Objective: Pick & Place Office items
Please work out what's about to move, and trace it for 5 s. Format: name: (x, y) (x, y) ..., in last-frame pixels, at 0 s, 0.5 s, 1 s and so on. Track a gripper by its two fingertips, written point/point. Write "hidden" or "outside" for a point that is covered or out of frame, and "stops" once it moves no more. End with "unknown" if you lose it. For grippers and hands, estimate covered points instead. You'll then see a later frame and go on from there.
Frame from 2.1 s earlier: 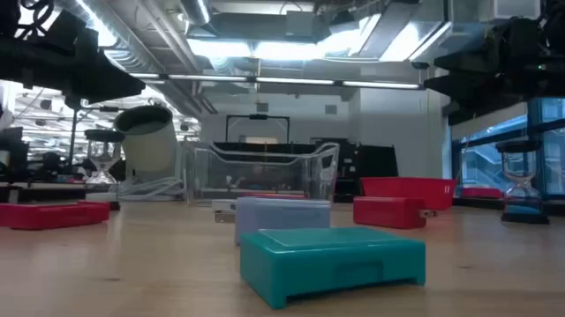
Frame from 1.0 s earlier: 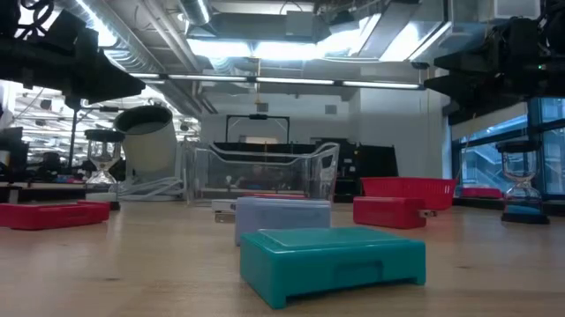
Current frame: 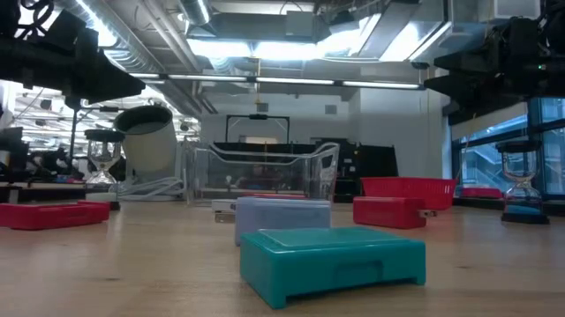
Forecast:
robot's left gripper: (142, 92)/(146, 88) (142, 92)/(146, 88) (142, 92)/(146, 88) (142, 91)/(146, 87) (143, 91)/(146, 87) (142, 88)/(147, 83) (141, 70)/(148, 60) (141, 56)/(147, 43) (157, 50)/(165, 42) (195, 62)/(202, 50) (220, 116)/(226, 108)
robot's right gripper: (434, 65)/(425, 85) (434, 65)/(425, 85) (434, 65)/(425, 85) (434, 65)/(425, 85) (434, 64)/(425, 85) (428, 68)/(428, 89) (427, 77)/(434, 95) stops

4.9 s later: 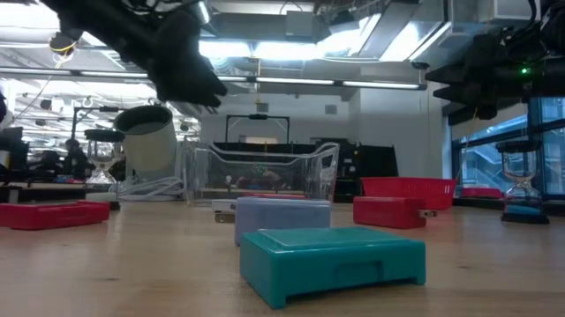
hourglass with white sand: (103, 170) (103, 170) (103, 170) (103, 170) (103, 170) (103, 170) (111, 157) (156, 93) (206, 81) (234, 141) (233, 175)
robot's left gripper: (222, 108)/(228, 97) (199, 121)/(204, 114) (150, 138)/(154, 134) (129, 141)/(131, 139) (109, 153)/(112, 151) (104, 157)/(109, 156) (102, 157)/(106, 156) (142, 102)/(147, 95) (203, 67)/(210, 61) (231, 152)/(238, 150) (230, 162)/(237, 161)

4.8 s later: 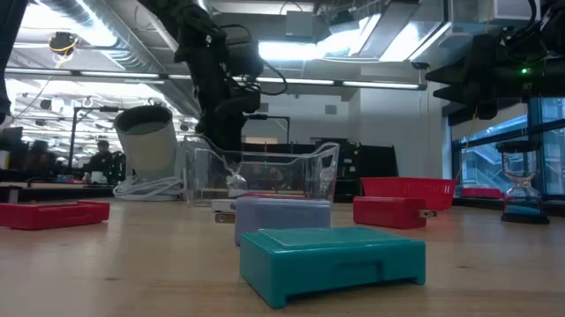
robot's left gripper: (230, 165)/(238, 164) (230, 162)/(238, 160) (239, 134)/(247, 131) (218, 88)/(225, 80) (88, 65)/(97, 50) outside outside outside outside outside (120, 26)/(128, 15)

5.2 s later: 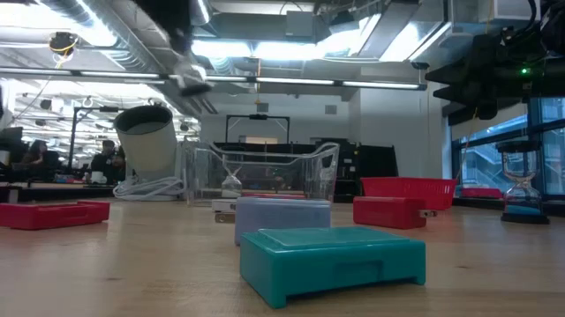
hourglass with purple sand: (184, 57) (222, 126) (234, 140) (246, 154) (258, 167) (253, 172) stops
robot's left gripper: (180, 45)/(191, 40) (218, 115)/(228, 116) (238, 133)/(246, 133) (242, 140)/(253, 136) (252, 156)/(263, 151) (251, 162)/(262, 158) (254, 119)/(265, 109) (226, 41)/(237, 32) (175, 34)/(187, 25) (198, 63)/(206, 58) (221, 57)/(228, 53)

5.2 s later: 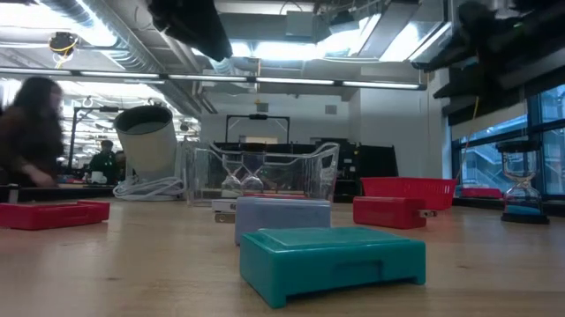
red box with metal clip: (390, 212) (390, 212) (390, 212) (390, 212) (390, 212) (389, 212) (388, 212) (399, 166) (411, 129) (412, 138) (409, 158)
robot's left gripper: (223, 61)/(232, 58) (222, 67)/(231, 65) (209, 73)/(215, 74) (197, 81)/(200, 83) stops
robot's right gripper: (423, 76)/(434, 101) (389, 98)/(396, 128) (376, 133)/(361, 150) (348, 169)/(378, 194) (352, 179)/(382, 197) (360, 217)/(391, 225) (366, 216)/(382, 221) (373, 169)/(386, 179) (397, 118)/(413, 120) (395, 158)/(409, 155) (397, 185)/(409, 180)

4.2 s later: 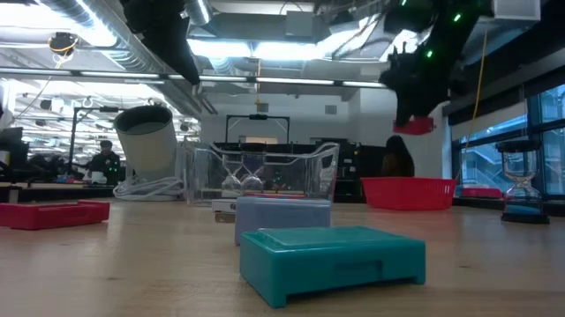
red box with metal clip: (414, 126) (411, 146) (408, 166) (405, 182) hidden hidden hidden hidden hidden hidden hidden
red plastic box: (274, 208) (274, 208) (274, 208) (274, 208) (274, 208) (274, 208) (274, 208) (274, 208) (274, 208) (275, 198) (276, 188)
robot's left gripper: (196, 82)/(198, 84) (196, 82)/(197, 84) (196, 82)/(197, 84) (196, 82)/(197, 84) (196, 83)/(197, 85) (196, 84)/(196, 85) (203, 82)/(201, 78) (138, 103)/(135, 98) (114, 99)/(110, 96) (120, 97)/(117, 95) (122, 96)/(119, 95)
robot's right gripper: (401, 130)/(416, 128) (395, 175)/(408, 171) (396, 189)/(408, 183) (395, 191)/(408, 185) (390, 192)/(408, 184) (385, 144)/(403, 144) (354, 85)/(356, 102) (289, 127)/(288, 138) (273, 184)/(269, 183) (278, 225)/(270, 219) (274, 222)/(272, 221)

